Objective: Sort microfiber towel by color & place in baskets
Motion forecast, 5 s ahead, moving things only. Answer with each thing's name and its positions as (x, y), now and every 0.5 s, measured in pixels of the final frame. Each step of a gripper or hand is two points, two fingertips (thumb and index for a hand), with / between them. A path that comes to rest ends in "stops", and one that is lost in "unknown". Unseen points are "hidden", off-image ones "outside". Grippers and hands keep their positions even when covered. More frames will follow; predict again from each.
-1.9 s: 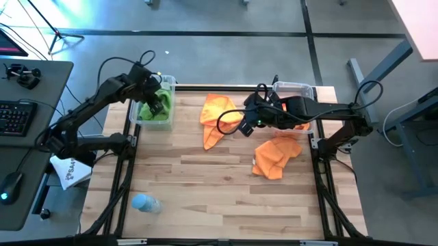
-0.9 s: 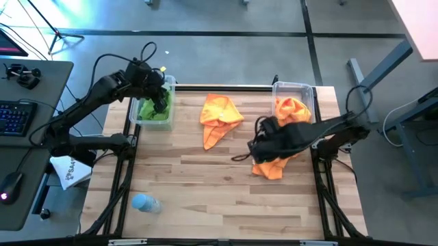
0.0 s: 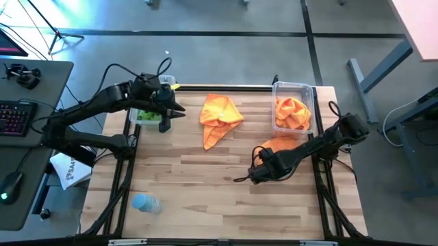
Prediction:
orange microfiber towel: (276, 157) (276, 157) (273, 156) (262, 152) (248, 139) (246, 126) (255, 111) (273, 95) (290, 79) (287, 95) (289, 101)
robot's left gripper: (184, 110)/(185, 114) (192, 117)/(192, 121) (199, 127)/(199, 128) (188, 137)/(188, 137) (179, 143)/(179, 143) (174, 145)/(174, 145) stops
robot's right gripper: (263, 171)/(268, 169) (265, 170)/(270, 169) (262, 170)/(263, 170) (252, 166)/(252, 166) (254, 137)/(254, 137) (251, 121)/(251, 121) (259, 109)/(259, 109) (279, 90)/(279, 90) (298, 70)/(298, 70) (304, 98)/(304, 98) (310, 117)/(310, 117)

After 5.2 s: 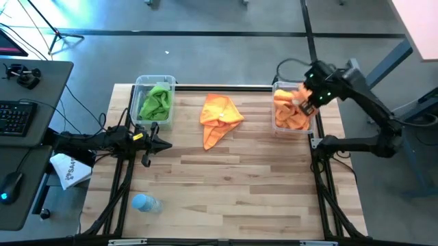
orange microfiber towel: (219, 119) (219, 119) (219, 119) (219, 119) (219, 119) (219, 119) (219, 119) (219, 119) (219, 119) (219, 119) (227, 115)
robot's right gripper: (311, 105)/(311, 105) (312, 87)/(312, 87) (292, 113)/(292, 113) (286, 120)/(286, 120) (289, 117)/(289, 117) (290, 115)/(292, 112) (294, 99)/(298, 95) (293, 93)/(297, 90) (257, 104)/(260, 99) (233, 117)/(236, 112) (224, 124)/(226, 120)

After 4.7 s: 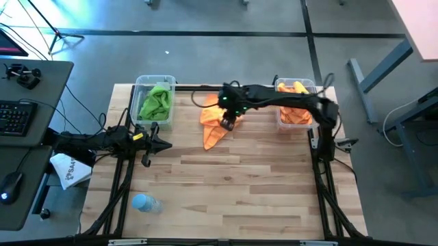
orange microfiber towel: (219, 119) (233, 113) (247, 107) (261, 101) (286, 86) (303, 78) (306, 84) (301, 92) (298, 98) (297, 102) (292, 105)
robot's right gripper: (226, 118)/(228, 113) (226, 126)/(228, 122) (232, 115)/(232, 115) (263, 73)/(263, 73) (311, 43)/(311, 43) (333, 39)/(333, 39) (351, 36)/(351, 36) (303, 68)/(303, 68) (302, 94)/(302, 94) (301, 98)/(301, 98) (293, 111)/(293, 111)

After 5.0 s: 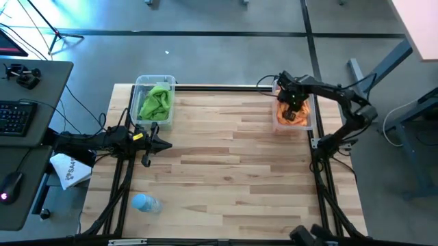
orange microfiber towel: (292, 106) (287, 106) (289, 111) (291, 113) (291, 112) (293, 108) (295, 104) (297, 103) (296, 98) stops
orange microfiber towel: (292, 105) (287, 106) (289, 110) (291, 112) (291, 111) (293, 107) (295, 103) (297, 102) (296, 98) stops
robot's right gripper: (293, 111)/(293, 111) (287, 111)/(288, 111) (297, 111)/(299, 106) (297, 102)/(301, 96) (292, 119)/(293, 119) (295, 118)/(295, 118) (296, 112)/(296, 112) (307, 125)/(307, 125) (304, 110)/(304, 110) (293, 96)/(293, 96) (261, 113)/(261, 113)

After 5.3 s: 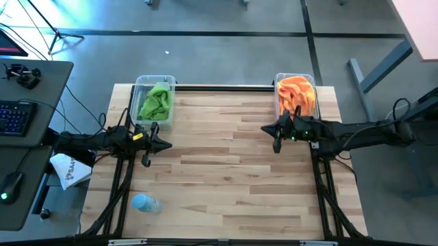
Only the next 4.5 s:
human hand: outside outside outside outside outside outside outside (0, 204)/(5, 195) (0, 194)/(6, 186) (0, 187)/(4, 180)
robot's right gripper: (260, 127)/(260, 127) (268, 138)/(268, 138) (276, 141)/(276, 141) stops

